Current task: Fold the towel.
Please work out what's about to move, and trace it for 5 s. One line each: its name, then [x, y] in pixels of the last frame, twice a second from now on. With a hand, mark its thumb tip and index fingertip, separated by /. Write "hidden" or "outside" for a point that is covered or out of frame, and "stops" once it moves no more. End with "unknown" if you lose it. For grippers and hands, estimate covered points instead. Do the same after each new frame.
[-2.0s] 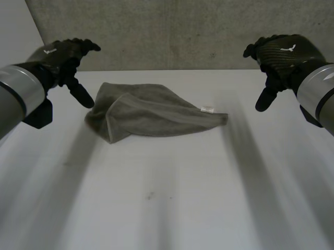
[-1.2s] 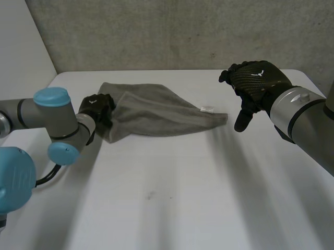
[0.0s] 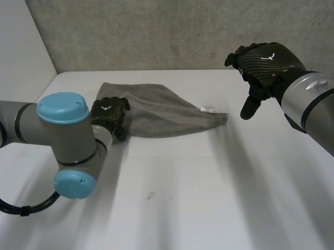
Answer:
gray towel: [147, 111] [147, 112] [151, 117] [169, 139] [176, 147] [177, 147] [178, 147] [179, 143] [185, 125] [191, 106] [189, 132]
left robot hand: [123, 139]/[129, 108] [114, 138]/[118, 116] [139, 145]/[145, 131] [211, 187]/[225, 162] [169, 165]/[184, 117] [121, 168]/[131, 121] [127, 176]/[139, 126] [138, 181]/[150, 131] [154, 179]/[160, 128] [170, 176]/[170, 126] [172, 169]/[181, 156]
right robot hand: [244, 117]/[226, 65] [243, 122]/[225, 71] [248, 120]/[231, 69] [268, 107]/[251, 56] [256, 151]/[227, 108] [237, 196]/[199, 166] [226, 163]/[204, 141] [220, 158]/[191, 136] [236, 101]/[215, 84] [252, 44]/[239, 32] [270, 11]/[260, 9]

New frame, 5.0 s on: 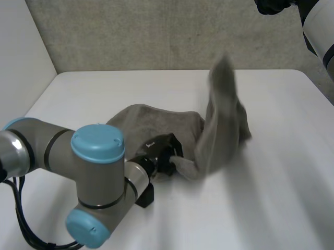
gray towel: [189, 132] [147, 145] [139, 152] [143, 128] [153, 69] [158, 105] [160, 129] [164, 131] [166, 131] [169, 126] [171, 116]
left robot hand: [172, 169]/[181, 156] [119, 125]/[126, 108] [124, 185]/[132, 169] [122, 156]/[130, 142] [116, 99]/[124, 87] [120, 137]/[129, 119] [114, 164]/[121, 144] [107, 177]/[112, 159] [123, 170]/[127, 151] [121, 152]/[125, 137] [96, 102]/[104, 92]
right robot hand: [270, 11]/[260, 9] [235, 140]/[209, 99] [164, 188]/[143, 151] [173, 151]/[161, 137] [199, 89]/[187, 71] [209, 128]/[198, 114] [215, 149]/[206, 138] [230, 136]/[222, 127] [231, 139]/[224, 130] [235, 130]/[227, 121] [256, 94]/[245, 84]

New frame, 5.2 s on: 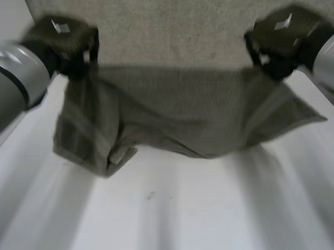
gray towel: [171, 111] [143, 120] [111, 93] [97, 84] [111, 89] [121, 93] [146, 116] [149, 69] [160, 83] [169, 119] [174, 123]
left robot hand: [82, 76]/[94, 67] [97, 58]/[103, 46] [76, 48]/[84, 37] [68, 9]/[78, 2] [95, 11]/[105, 2] [103, 15]/[114, 5] [70, 82]/[80, 70] outside [109, 128]/[117, 111] [105, 145]/[114, 131] [84, 150]/[93, 137]
right robot hand: [269, 74]/[256, 64] [254, 58]/[241, 35] [232, 106]/[221, 68] [175, 174]/[164, 139] [144, 160]/[143, 126] [143, 139]/[143, 115] [253, 79]/[240, 63] outside [231, 131]/[218, 117] [247, 128]/[237, 115] [269, 126]/[259, 113]

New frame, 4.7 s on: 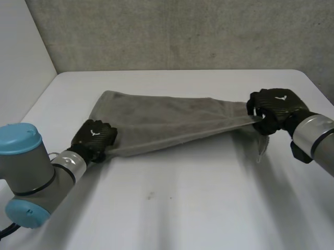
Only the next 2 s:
gray towel: [170, 122] [176, 123] [179, 118] [176, 104] [172, 90]
left robot hand: [103, 157]/[112, 144] [71, 145]/[81, 132] [55, 132]/[65, 120] [62, 119]/[71, 108] [70, 106]/[78, 96]
right robot hand: [258, 127]/[250, 114] [276, 126]/[265, 113] [282, 122]/[269, 110] [269, 115]/[258, 103] [257, 108]/[246, 96]

